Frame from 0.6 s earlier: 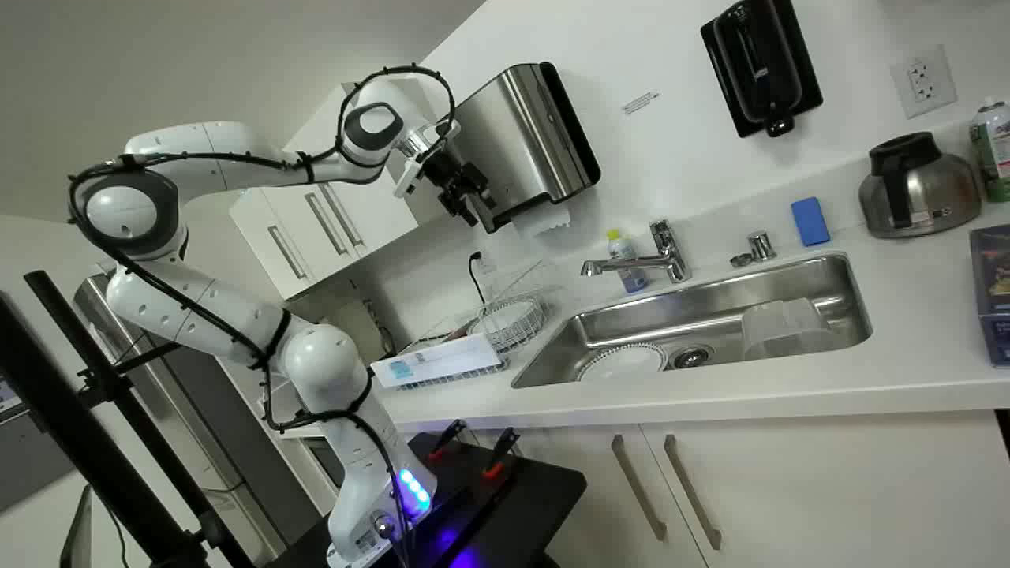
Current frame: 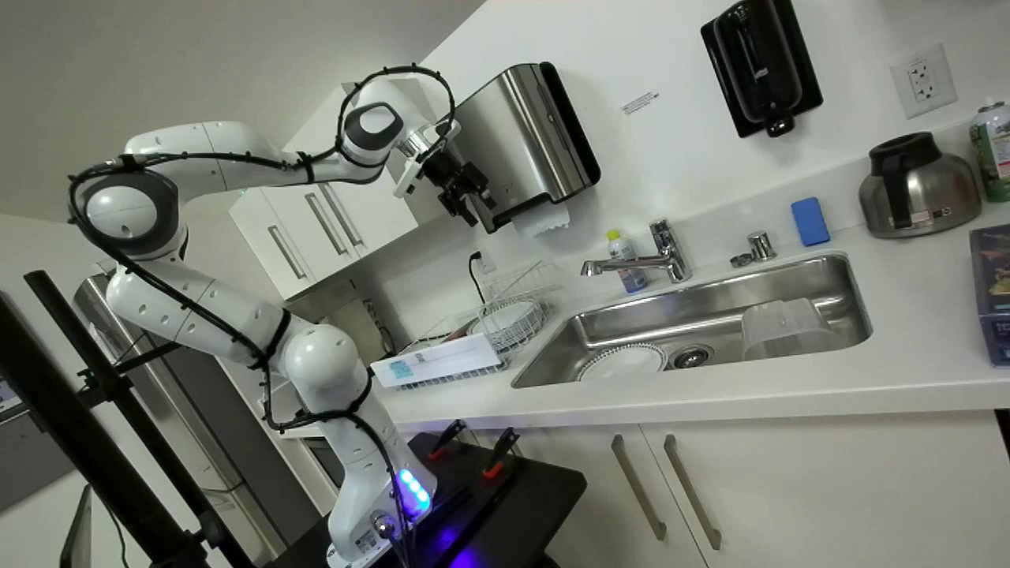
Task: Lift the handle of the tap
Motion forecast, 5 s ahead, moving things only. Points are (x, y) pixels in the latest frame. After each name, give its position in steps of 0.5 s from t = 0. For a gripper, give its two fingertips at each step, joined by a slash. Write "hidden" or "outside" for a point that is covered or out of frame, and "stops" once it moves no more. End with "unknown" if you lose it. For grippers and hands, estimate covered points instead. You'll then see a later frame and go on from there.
gripper: (494, 207)/(476, 224) (512, 210)/(495, 222) (559, 229)/(540, 223) (573, 232)/(553, 226) (577, 239)/(559, 224) (607, 241)/(592, 216) (616, 242)/(601, 217) (622, 239)/(604, 214) (626, 237)/(607, 212) (632, 236)/(611, 211) (649, 240)/(628, 216)

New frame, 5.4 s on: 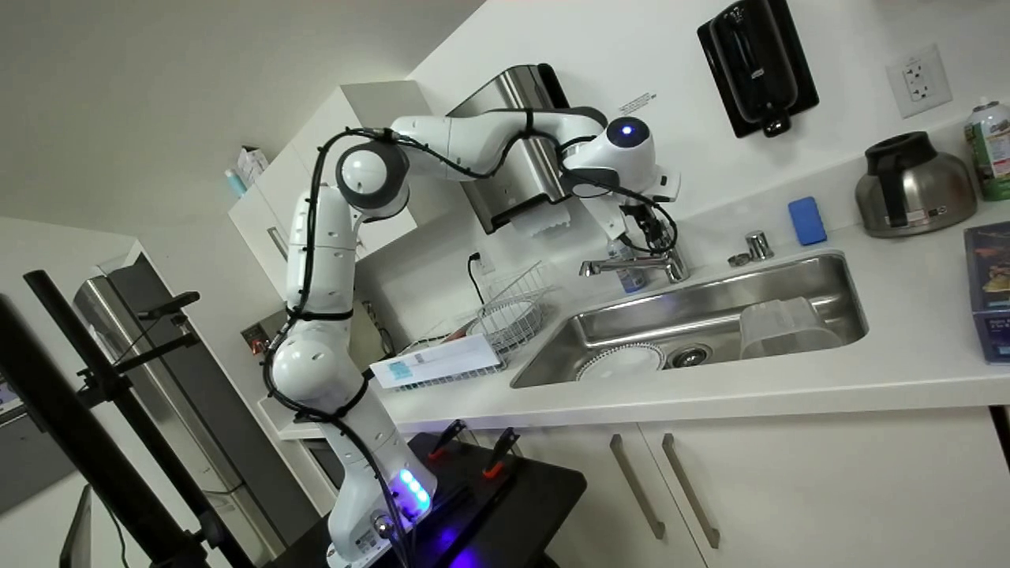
gripper: (650, 240)/(629, 216) (659, 237)/(638, 213) (666, 233)/(648, 208) (665, 229)/(648, 203) (662, 227)/(653, 213) (660, 222)/(657, 217) (658, 218)/(656, 214) (656, 216)/(655, 212) (657, 208)/(655, 205) (659, 193)/(654, 183) (662, 198)/(647, 179)

